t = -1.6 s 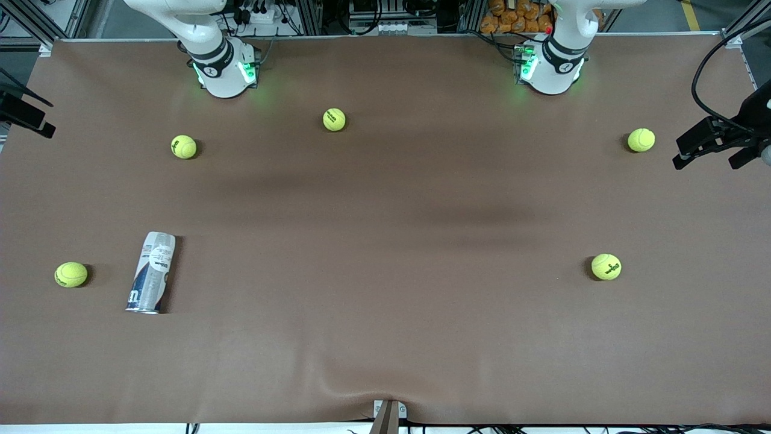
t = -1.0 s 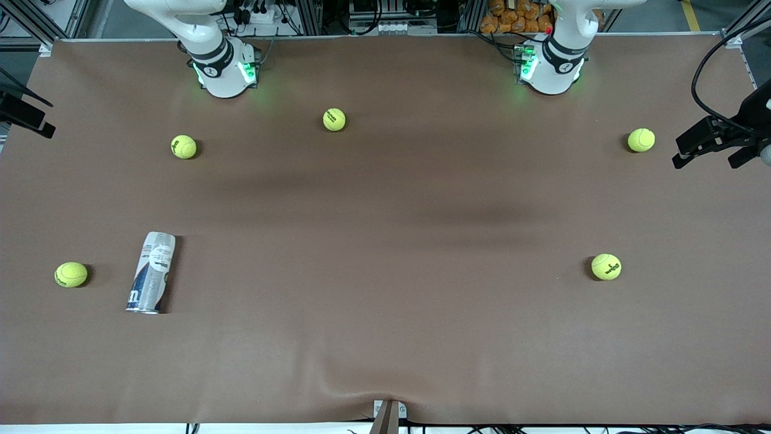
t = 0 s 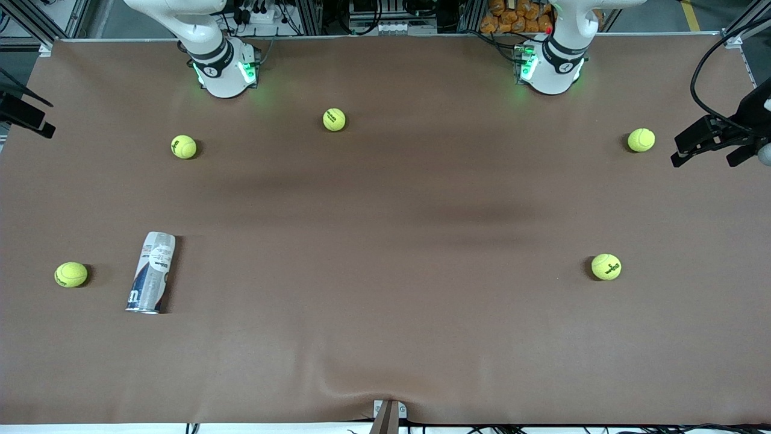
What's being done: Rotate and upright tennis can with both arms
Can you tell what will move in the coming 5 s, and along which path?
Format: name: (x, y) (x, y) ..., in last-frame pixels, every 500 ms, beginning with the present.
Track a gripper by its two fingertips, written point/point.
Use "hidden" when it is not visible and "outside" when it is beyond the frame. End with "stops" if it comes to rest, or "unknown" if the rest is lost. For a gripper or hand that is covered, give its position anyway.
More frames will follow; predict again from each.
robot's right gripper: (8, 128)/(56, 137) (8, 128)/(56, 137) (11, 129)/(59, 137) (28, 143)/(77, 147) (30, 156)/(78, 159) (31, 156)/(78, 160) (32, 158)/(79, 161) (32, 160)/(79, 163) (43, 184)/(88, 187) (56, 209)/(98, 211) (69, 219)/(108, 223)

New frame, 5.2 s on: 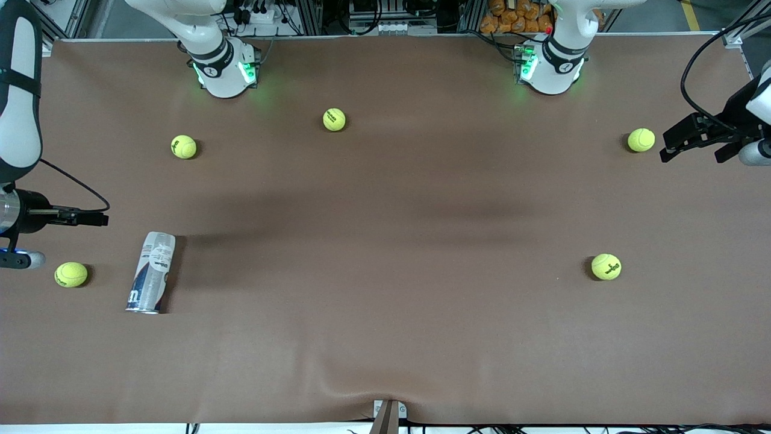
robot's right gripper: (69, 220)/(108, 223) (72, 227)/(111, 230) (80, 243)/(118, 244) (81, 243)/(118, 244) (83, 243)/(120, 244) (89, 262)/(125, 262) (102, 283)/(137, 280) (126, 289)/(158, 285) (130, 288)/(162, 284) (135, 285)/(167, 282) (144, 283)/(166, 281)

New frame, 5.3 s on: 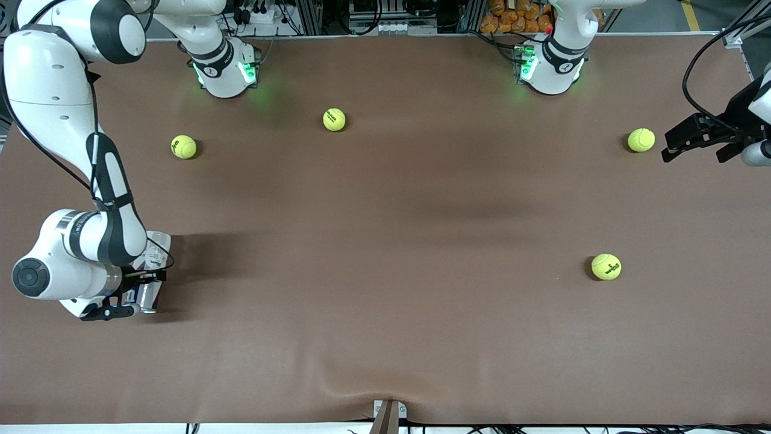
white and blue tennis ball can: (149, 272) (150, 277) (180, 283) (297, 267) (347, 245) (383, 232) (380, 244) (374, 264) (364, 290) (359, 308) (357, 315)
robot's left gripper: (666, 158)/(716, 158) (666, 158)/(717, 158) (665, 161)/(715, 160) (664, 162)/(714, 161) (664, 163)/(714, 162) (661, 165)/(711, 164) (647, 163)/(694, 164) (621, 166)/(664, 170) (603, 175)/(641, 179) (596, 176)/(633, 181) (591, 177)/(627, 182)
robot's right gripper: (146, 283)/(163, 281) (145, 287)/(158, 285) (183, 294)/(195, 287) (311, 273)/(320, 260) (389, 242)/(393, 229) (387, 248)/(395, 221) (382, 259)/(391, 229) (372, 241)/(386, 209) (288, 233)/(320, 205) (132, 196)/(180, 179) (76, 150)/(124, 145)

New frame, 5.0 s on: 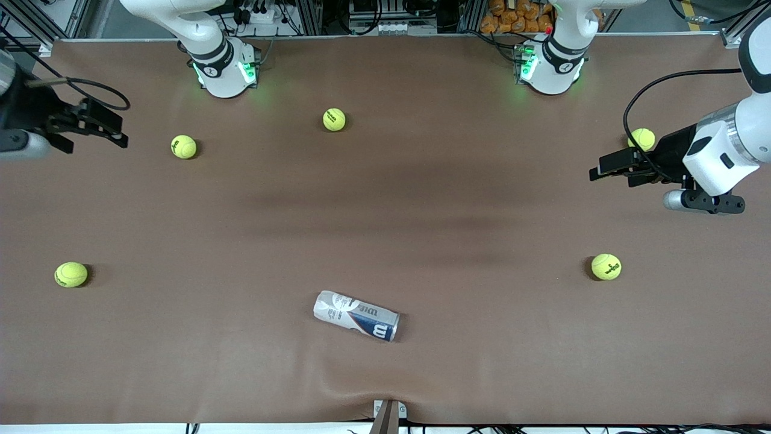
white and blue tennis ball can: (357, 316) (359, 307) (365, 289) (370, 275) (369, 278) (369, 279) (369, 277) (370, 277) (368, 280) stops
robot's left gripper: (591, 177)/(627, 182) (588, 179)/(623, 184) (573, 185)/(604, 190) (545, 204)/(569, 208) (539, 207)/(559, 214) (531, 217)/(549, 223) (518, 238)/(534, 245) (490, 254)/(504, 264) (466, 269)/(481, 280) (444, 275)/(460, 286) (430, 285)/(447, 297)
robot's right gripper: (78, 152)/(126, 146) (61, 139)/(107, 142) (41, 121)/(89, 129) (25, 126)/(74, 131) (30, 138)/(77, 142) (45, 143)/(92, 145) (49, 145)/(96, 146) stops

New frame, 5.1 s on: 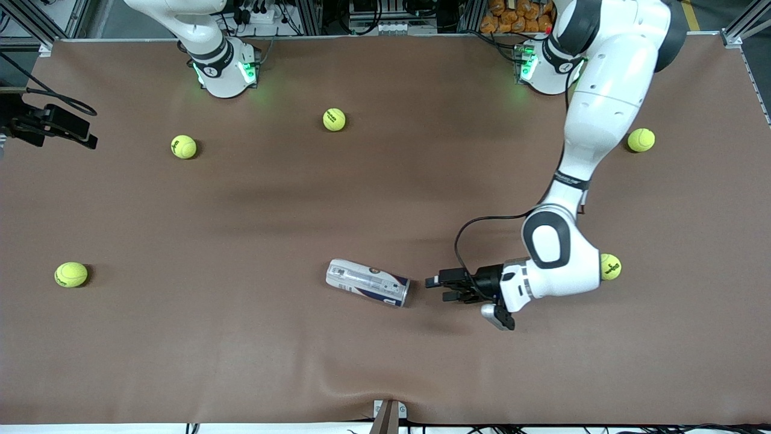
white and blue tennis ball can: (367, 283) (367, 284) (366, 285) (366, 284) (361, 282) (355, 279) (350, 276) (358, 258) (385, 233) hidden hidden
robot's left gripper: (425, 285)/(441, 297) (405, 287)/(423, 301) (395, 287)/(413, 299) (379, 284)/(396, 296) (381, 289)/(391, 296) (383, 294)/(384, 295) (370, 286)/(371, 287) (370, 268)/(372, 268) (389, 239)/(391, 239) (390, 208)/(392, 207) (386, 191)/(388, 191)

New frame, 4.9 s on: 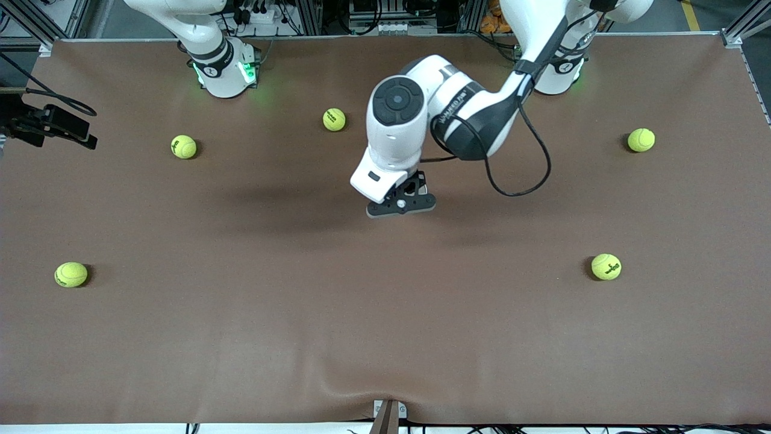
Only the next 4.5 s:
robot's left gripper: (390, 196)/(392, 196) (383, 179)/(385, 178) (385, 178)/(387, 177) (380, 180)/(382, 179) (378, 183)/(380, 182) (374, 185)/(384, 179) (363, 186)/(390, 173) (369, 186)/(403, 168) (420, 215)/(458, 198) (473, 238)/(515, 224)
robot's right gripper: (50, 146)/(97, 148) (50, 146)/(97, 148) (50, 146)/(97, 148) (50, 146)/(97, 148) (50, 146)/(97, 148) (50, 146)/(97, 148) (50, 146)/(97, 148) (50, 146)/(97, 148) (40, 145)/(89, 148) (29, 143)/(78, 146)

